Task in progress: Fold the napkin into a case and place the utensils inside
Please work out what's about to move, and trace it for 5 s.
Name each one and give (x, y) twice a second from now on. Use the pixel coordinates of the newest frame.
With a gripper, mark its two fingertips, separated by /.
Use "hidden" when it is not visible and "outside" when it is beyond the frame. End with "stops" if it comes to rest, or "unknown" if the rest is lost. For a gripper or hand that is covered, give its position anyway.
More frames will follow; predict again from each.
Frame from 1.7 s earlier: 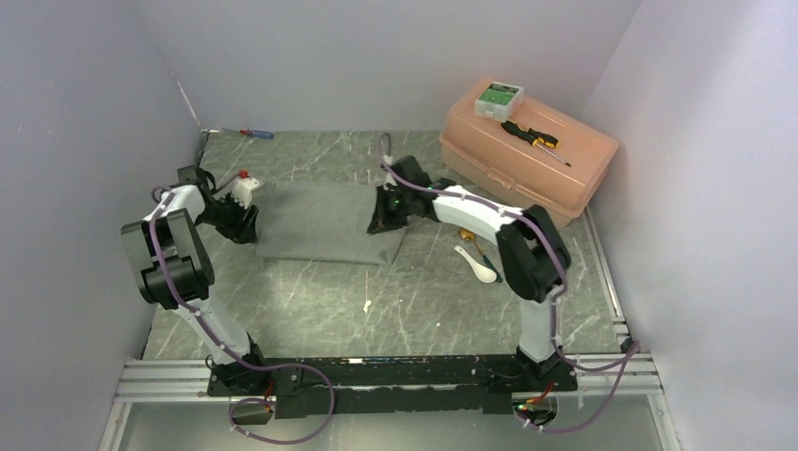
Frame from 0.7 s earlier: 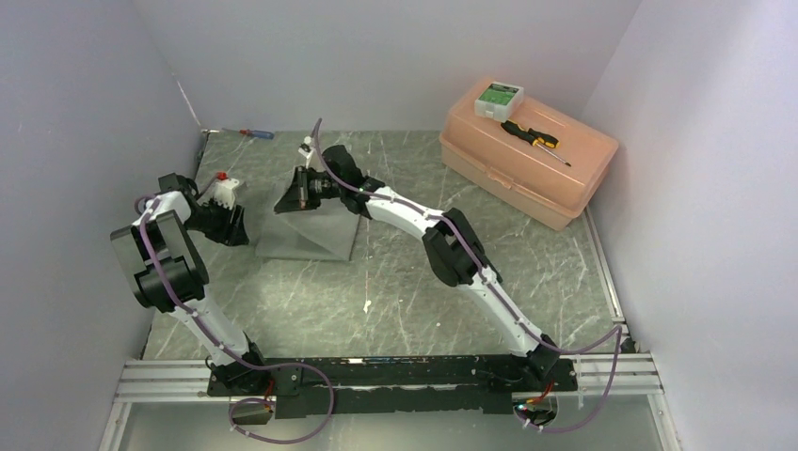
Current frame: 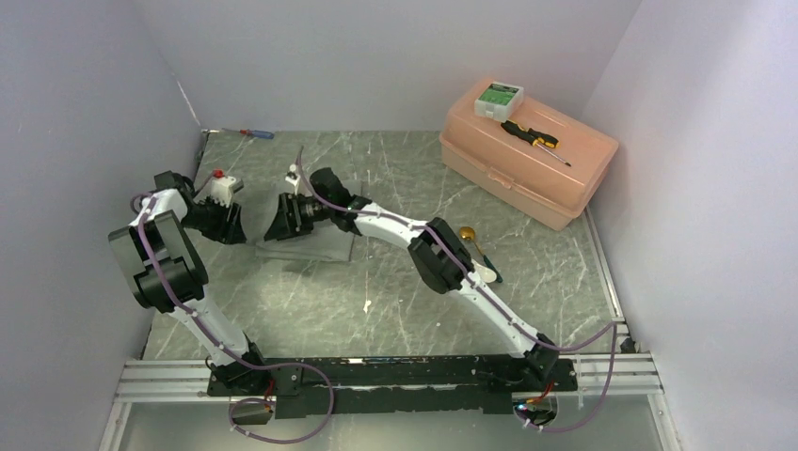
grey cloth napkin: (309, 223) (309, 222) (309, 221) (309, 221) (309, 221) (309, 221) (321, 224) (342, 230) (348, 232) stops
robot's left gripper: (234, 234)/(246, 239) (246, 222)/(257, 228) (262, 238)/(265, 239) (260, 242)/(260, 242) (260, 246)/(260, 246) (260, 251)/(260, 251) (272, 246)/(272, 247) (291, 239)/(291, 239) (291, 239)/(291, 239) (290, 238)/(293, 240) (281, 221)/(285, 225)
robot's right gripper: (266, 237)/(278, 236) (358, 162)/(376, 163) (364, 202)/(380, 203) (357, 192)/(371, 195) (349, 191)/(361, 193) (352, 193)/(353, 194) (370, 204)/(370, 204) (406, 219)/(407, 219) (387, 227)/(408, 226) (351, 281)/(371, 272) (363, 277)/(365, 276)

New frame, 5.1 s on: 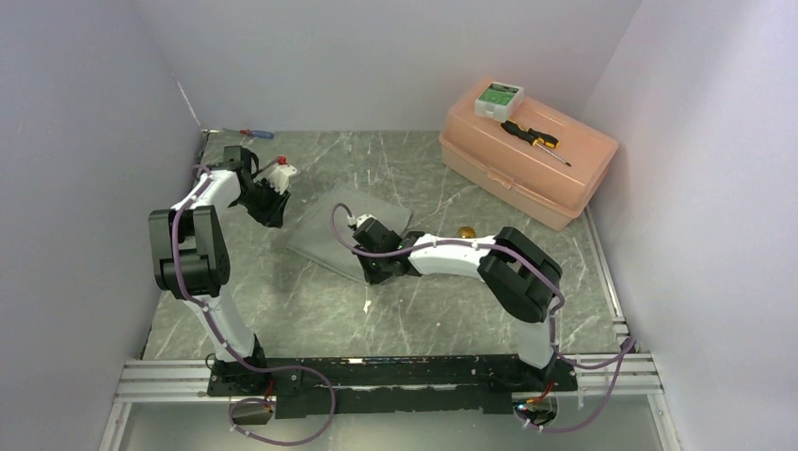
robot's left gripper: (278, 221)/(283, 225) (288, 232)/(292, 235) (293, 243)/(297, 246) (273, 203)/(286, 209) (262, 208)/(282, 212) (261, 210)/(280, 213) (262, 212)/(279, 215) (262, 215)/(278, 218) stops
robot's right gripper: (368, 279)/(369, 278) (371, 290)/(389, 278) (355, 167)/(382, 153) (347, 160)/(362, 151) (347, 191)/(357, 185) (345, 199)/(350, 196) stops

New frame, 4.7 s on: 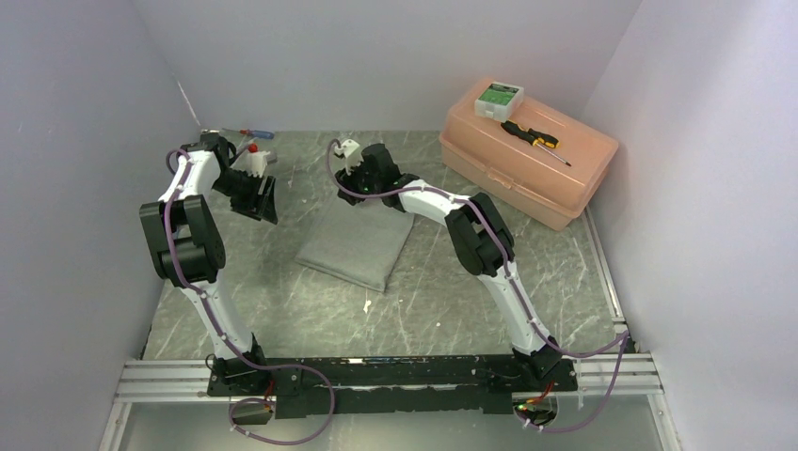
robot's left gripper: (262, 219)/(277, 221) (262, 220)/(277, 222) (261, 220)/(275, 223) (260, 221)/(274, 223) (258, 221)/(272, 223) (258, 221)/(272, 223) (258, 221)/(272, 223) (260, 221)/(273, 223) (290, 231)/(302, 236) (300, 242)/(312, 248) (299, 245)/(309, 251)
robot's right gripper: (340, 195)/(347, 187) (340, 200)/(347, 193) (345, 199)/(345, 198) (339, 205)/(350, 196) (341, 203)/(344, 200) (344, 195)/(344, 195) (357, 213)/(358, 213) (362, 261)/(362, 261) (371, 262)/(371, 262) (378, 270)/(379, 268) (379, 277)/(384, 270)

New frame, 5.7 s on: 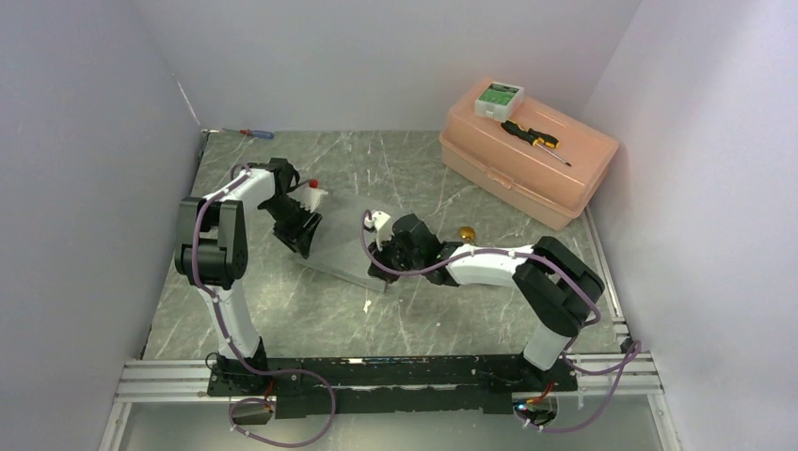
robot's left gripper: (298, 251)/(308, 257) (296, 251)/(306, 257) (288, 233)/(300, 241) (300, 237)/(310, 245) (298, 258)/(306, 264) (298, 258)/(306, 264) (298, 258)/(305, 264) (297, 258)/(306, 264) (296, 253)/(309, 262) (291, 235)/(307, 245) (257, 222)/(280, 228)
robot's right gripper: (369, 272)/(370, 271) (380, 288)/(380, 288) (374, 250)/(380, 244) (390, 229)/(391, 229) (395, 223)/(396, 222) (401, 222)/(404, 222) (410, 219)/(411, 219) (407, 211)/(410, 211) (365, 246)/(365, 246) (369, 265)/(369, 265) (331, 243)/(331, 243)

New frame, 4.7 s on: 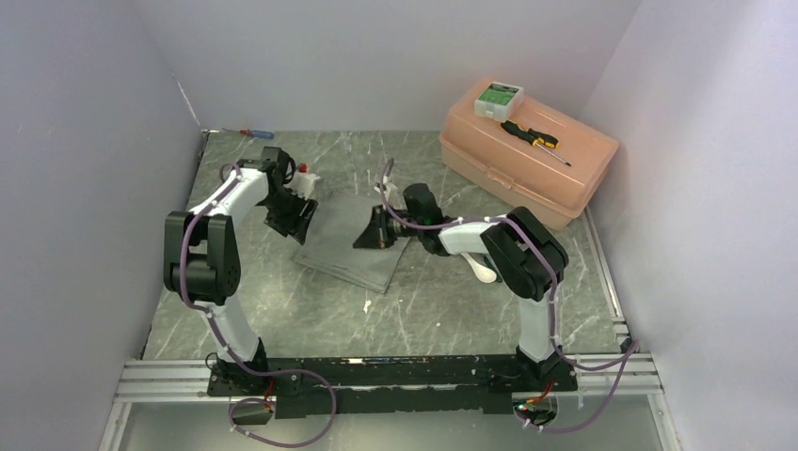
robot's left gripper: (288, 235)/(303, 242) (226, 203)/(253, 206) (211, 185)/(246, 190) (216, 189)/(250, 194) (236, 198)/(265, 205) (286, 224)/(303, 241) (302, 242)/(311, 258) (300, 244)/(311, 261) (293, 214)/(309, 234) (274, 189)/(292, 214) (275, 188)/(290, 214)
robot's right gripper: (353, 246)/(353, 246) (330, 259)/(330, 259) (314, 244)/(314, 244) (298, 263)/(299, 263) (306, 243)/(308, 242) (393, 226)/(394, 227) (398, 230)/(398, 230) (393, 221)/(399, 221) (375, 264)/(398, 238) (391, 252)/(416, 225) (371, 287)/(390, 256)

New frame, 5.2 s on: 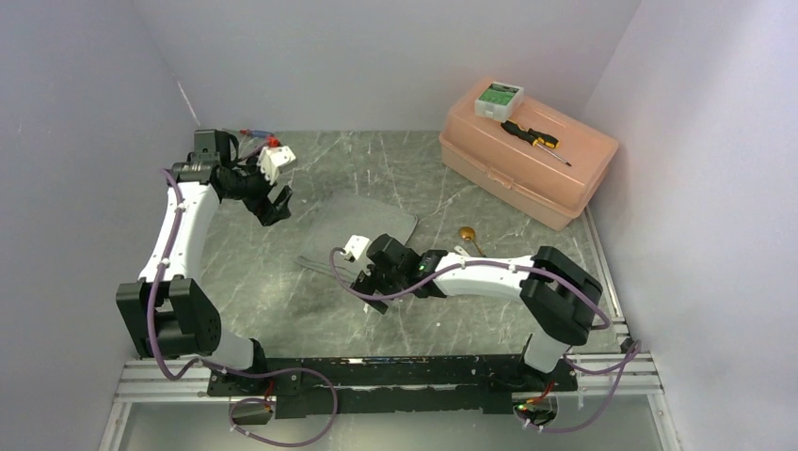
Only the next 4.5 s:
grey cloth napkin: (358, 240) (358, 240) (358, 240) (358, 240) (357, 238) (355, 236) (353, 232) (355, 229) (358, 231) (360, 265)
robot's left gripper: (274, 188)/(291, 214) (285, 219)/(298, 243) (302, 255)/(303, 285) (309, 244)/(303, 274) (317, 249)/(309, 271) (321, 246)/(313, 268) (325, 250)/(317, 271) (322, 256)/(322, 256) (320, 240)/(320, 240) (318, 279)/(318, 279)
robot's right gripper: (371, 301)/(387, 271) (370, 300)/(382, 276) (373, 289)/(380, 277) (377, 281)/(379, 278) (382, 275)/(384, 274) (386, 267)/(387, 266) (381, 256)/(383, 255) (383, 251)/(385, 250) (387, 243)/(389, 243) (388, 288)/(389, 286)

